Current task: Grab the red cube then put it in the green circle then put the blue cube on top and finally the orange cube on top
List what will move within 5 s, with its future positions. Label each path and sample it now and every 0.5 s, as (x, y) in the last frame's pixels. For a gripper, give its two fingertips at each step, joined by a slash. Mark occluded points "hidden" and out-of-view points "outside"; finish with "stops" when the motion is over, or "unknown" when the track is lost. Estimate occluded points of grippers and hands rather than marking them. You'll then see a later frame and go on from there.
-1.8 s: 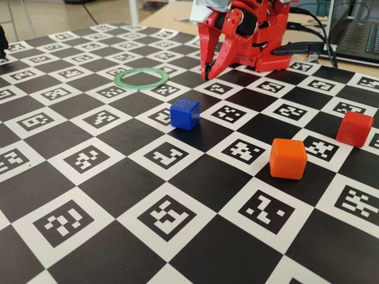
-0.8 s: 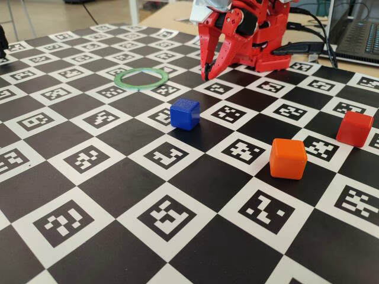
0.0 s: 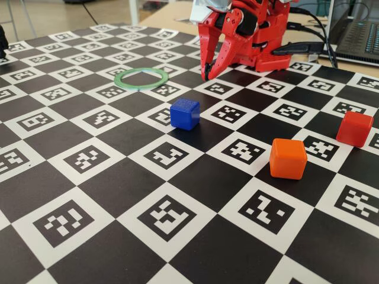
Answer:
red robot gripper: (210, 79)/(205, 80) (210, 79)/(205, 80) (210, 79)/(205, 80) outside outside outside outside outside outside (356, 123)/(363, 102) (343, 141)/(352, 117)

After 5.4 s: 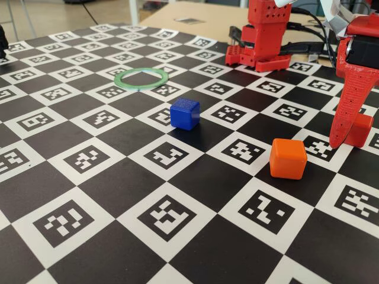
red cube: (355, 129) (355, 129) (355, 129) (354, 129) (353, 127) (351, 126) (306, 100) (232, 59) (158, 17) (139, 0) (146, 11)
red robot gripper: (334, 147)/(346, 122) (335, 149)/(347, 123) (341, 152)/(350, 126) (346, 154)/(352, 128) (346, 149)/(351, 128) (345, 145)/(350, 127) (300, 115)/(307, 102) (224, 67)/(236, 59) (148, 20)/(166, 17) (128, 2)/(148, 0) (135, 17)/(155, 13)

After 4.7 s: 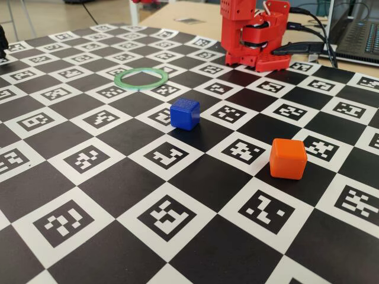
red cube: (146, 0) (146, 19) (146, 37) (142, 47) (145, 52) (144, 59) (142, 64) (139, 66) (138, 66) (141, 68) (142, 69)
red robot gripper: (136, 2)/(155, 0) (134, 27)/(155, 22) (134, 48)/(156, 41) (130, 58)/(150, 52) (133, 63)/(154, 57) (133, 70)/(153, 63) (131, 75)/(150, 69) (128, 78)/(148, 71) (127, 78)/(148, 71) (130, 80)/(150, 72) (130, 80)/(151, 73)

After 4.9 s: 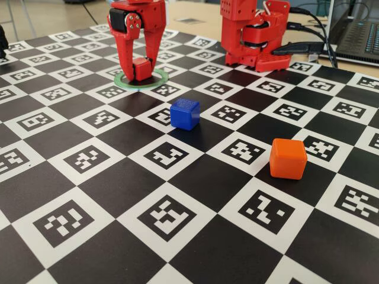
red robot gripper: (130, 80)/(150, 73) (131, 80)/(151, 73) (120, 83)/(152, 73) (116, 82)/(152, 72) (108, 66)/(146, 57) (103, 35)/(144, 29) (103, 4)/(147, 2) (156, 22)/(207, 19) (155, 67)/(203, 57) (155, 113)/(201, 96) (154, 126)/(199, 107)

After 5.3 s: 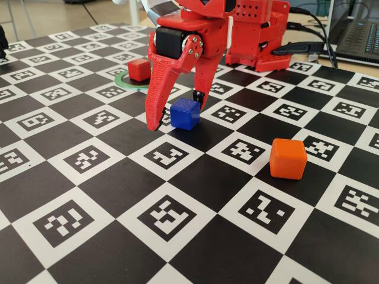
blue cube: (185, 114) (185, 114) (185, 114) (186, 113) (189, 102) (176, 55) (153, 7) hidden hidden (137, 25) (138, 36)
red robot gripper: (152, 131)/(197, 111) (155, 133)/(196, 111) (159, 134)/(194, 112) (169, 132)/(194, 113) (181, 118)/(196, 103) (163, 69)/(184, 56) (137, 18)/(162, 9) outside outside (124, 35)/(147, 30) (126, 45)/(147, 40)

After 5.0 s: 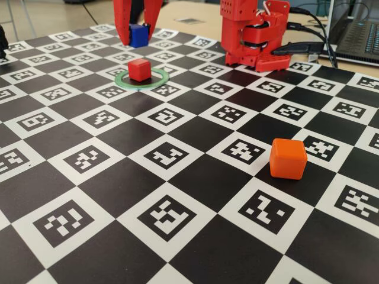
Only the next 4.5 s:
blue cube: (138, 36) (140, 42) (136, 44) (137, 47) (137, 49) (139, 51) stops
red robot gripper: (126, 45)/(147, 40) (129, 51)/(149, 46) (126, 53)/(145, 47) (127, 56)/(146, 51) (127, 58)/(146, 53) (129, 60)/(148, 54) (123, 57)/(148, 51) (118, 54)/(148, 49) (113, 51)/(149, 46) outside

